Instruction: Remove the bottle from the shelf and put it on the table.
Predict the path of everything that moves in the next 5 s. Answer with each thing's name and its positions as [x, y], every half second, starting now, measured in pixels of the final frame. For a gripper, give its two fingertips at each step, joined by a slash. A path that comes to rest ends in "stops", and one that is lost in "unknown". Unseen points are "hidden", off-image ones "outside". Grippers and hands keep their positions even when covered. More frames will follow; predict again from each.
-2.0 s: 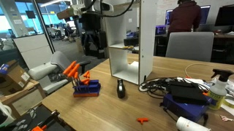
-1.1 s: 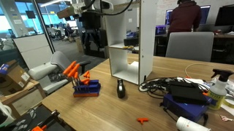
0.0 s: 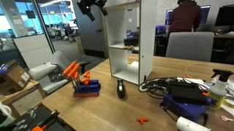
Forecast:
gripper: [106, 15]/[95, 20] outside/[97, 4] outside outside outside outside/[121, 2] outside/[124, 2] outside/[127, 3] [136, 0]/[131, 3] [136, 0]/[133, 2] outside/[133, 1]

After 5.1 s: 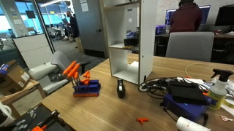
clear plastic bottle with blue label: hidden hidden hidden [102, 6] [102, 17] [101, 36] [100, 56] [105, 73] [108, 86] [109, 93] [107, 97]
gripper: outside/[132, 0] outside outside outside/[101, 1] [82, 17]/[80, 19] [75, 35]/[74, 36] [85, 57]/[83, 57] [93, 74]/[92, 73] [98, 88]/[96, 86] [99, 96]/[97, 93] [101, 96]/[97, 90]

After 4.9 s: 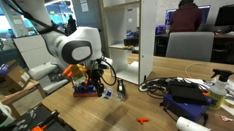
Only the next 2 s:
clear plastic bottle with blue label: [110, 95] [99, 104] [95, 106] stops
gripper: [100, 96]/[97, 92] [102, 96]/[96, 87] [100, 96]/[95, 87] [95, 81]/[89, 74] [73, 59]/[66, 54]

